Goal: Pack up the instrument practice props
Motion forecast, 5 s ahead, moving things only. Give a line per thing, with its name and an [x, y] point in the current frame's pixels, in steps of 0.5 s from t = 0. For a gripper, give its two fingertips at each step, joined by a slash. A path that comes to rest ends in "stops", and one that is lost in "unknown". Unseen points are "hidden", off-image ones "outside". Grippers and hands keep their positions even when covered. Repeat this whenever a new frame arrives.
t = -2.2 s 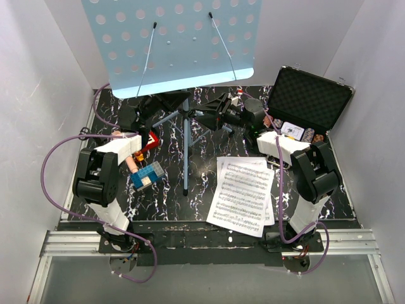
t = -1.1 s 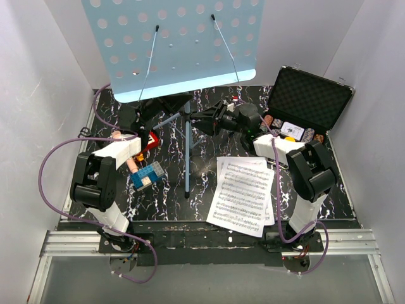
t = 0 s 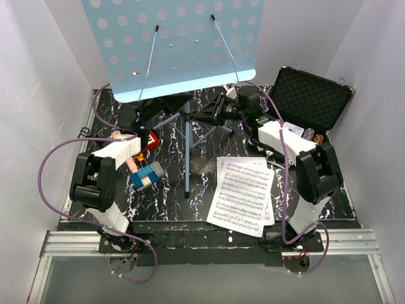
robot's right gripper: [194, 116]/[195, 118] [195, 119]/[197, 118] [195, 118]/[197, 116] [198, 120]/[199, 118] [208, 125]/[217, 115] [211, 147]/[230, 136] [206, 135]/[212, 143] [204, 118]/[203, 129] [201, 117]/[201, 122] [196, 117]/[195, 123] [196, 121]/[196, 121]

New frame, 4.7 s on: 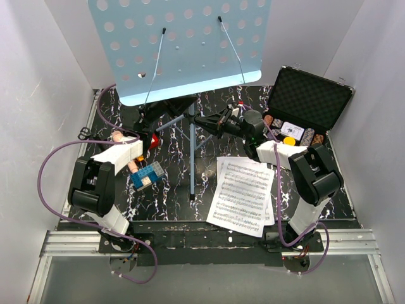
robot's left gripper: [195, 93]/[197, 97] [196, 94]/[198, 97] [201, 96]/[203, 99] [197, 92]/[200, 95] [196, 91]/[198, 93] [195, 91]/[198, 94] [197, 86]/[199, 89] [203, 85]/[207, 89] [203, 87]/[206, 90] [195, 92]/[198, 95] [193, 99]/[196, 102]
robot's right gripper: [196, 121]/[196, 121] [199, 122]/[199, 122] [207, 123]/[207, 123] [205, 116]/[205, 116] [210, 115]/[215, 108] [227, 120]/[242, 110] [235, 131]/[253, 122] [238, 140]/[256, 132] [235, 148]/[251, 140] [223, 155]/[239, 149] [209, 149]/[226, 144]

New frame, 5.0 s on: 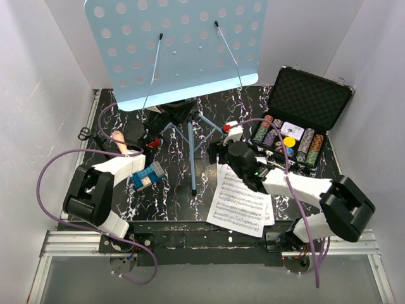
light blue music stand: [185, 79] [186, 80] [187, 80] [186, 79] [195, 71] [192, 66] [180, 69] [176, 78] [179, 94] [182, 115] [186, 140]
robot's left gripper: [193, 99]/[196, 102] [194, 101]/[197, 104] [195, 102]/[198, 104] [194, 101]/[197, 104] [201, 98]/[204, 100] [200, 95]/[203, 96] [197, 93]/[199, 93] [193, 102]/[195, 102] [193, 117]/[196, 116] [195, 134]/[198, 132] [196, 152]/[199, 151]
robot's right gripper: [208, 148]/[224, 143] [192, 138]/[207, 133] [187, 133]/[199, 129] [188, 131]/[190, 130] [193, 135]/[196, 134] [196, 135]/[199, 133] [203, 142]/[206, 140] [204, 150]/[207, 148] [203, 163]/[206, 162] [201, 178]/[205, 178] [202, 190]/[206, 190]

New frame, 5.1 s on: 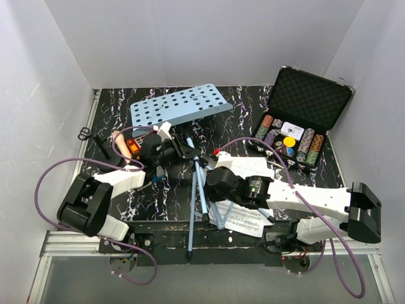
light blue music stand: [187, 144] [189, 151] [189, 153] [189, 153] [189, 153] [187, 154] [181, 158] [173, 163] [173, 163] [176, 162] [184, 156]
robot's left gripper: [197, 154]/[200, 152] [199, 161]/[202, 159] [196, 165]/[199, 164] [192, 165]/[200, 163] [186, 157]/[198, 155] [180, 158]/[191, 156] [179, 164]/[190, 160] [178, 168]/[188, 165] [170, 171]/[182, 168] [172, 177]/[186, 175] [182, 169]/[188, 168]
robot's right gripper: [202, 192]/[206, 191] [204, 195]/[207, 195] [202, 196]/[209, 195] [210, 193]/[220, 191] [224, 181]/[241, 179] [207, 190]/[221, 186] [200, 207]/[207, 205] [204, 217]/[205, 217] [205, 214]/[207, 214] stops

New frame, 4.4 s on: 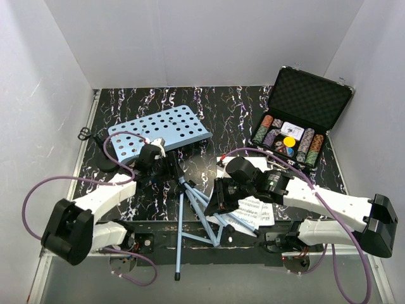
light blue music stand: [173, 163] [181, 157] [189, 152] [191, 148] [194, 146] [197, 145] stops
robot's left gripper: [170, 176]/[184, 173] [178, 173]/[187, 172] [190, 162]/[196, 161] [194, 156]/[199, 155] [194, 156]/[199, 155] [199, 151]/[204, 150] stops
robot's right gripper: [206, 212]/[208, 213] [205, 213]/[207, 213] [200, 207]/[203, 207] [187, 205]/[192, 206] [183, 208]/[187, 210] [184, 208]/[200, 207] [195, 190]/[211, 188] [199, 189]/[204, 188] [198, 189]/[198, 189] [196, 189]/[205, 188] [200, 195]/[203, 195]

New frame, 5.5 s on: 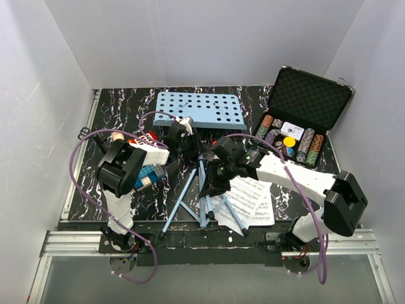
light blue music stand: [201, 143] [200, 143] [200, 142] [199, 131] [197, 120] [197, 119] stops
first sheet music page: [239, 196] [239, 196] [238, 195] [233, 193] [229, 191] [220, 191] [214, 190] stops
second sheet music page: [245, 191] [245, 191] [245, 191] [243, 191] [241, 191] [232, 192] [227, 193] stops
robot's left gripper: [201, 151]/[205, 150] [201, 151]/[205, 150] [200, 151]/[205, 150] [199, 147]/[204, 146] [199, 127]/[204, 127] [199, 124]/[203, 125] [196, 125]/[200, 125] stops
robot's right gripper: [202, 198]/[203, 198] [192, 201]/[196, 202] [190, 201]/[194, 203] [190, 195]/[199, 195] [203, 189]/[216, 185] [214, 180]/[229, 176] [215, 175]/[230, 174] [193, 171]/[205, 170] [184, 175]/[192, 177] [176, 175]/[184, 178] [172, 174]/[174, 175]

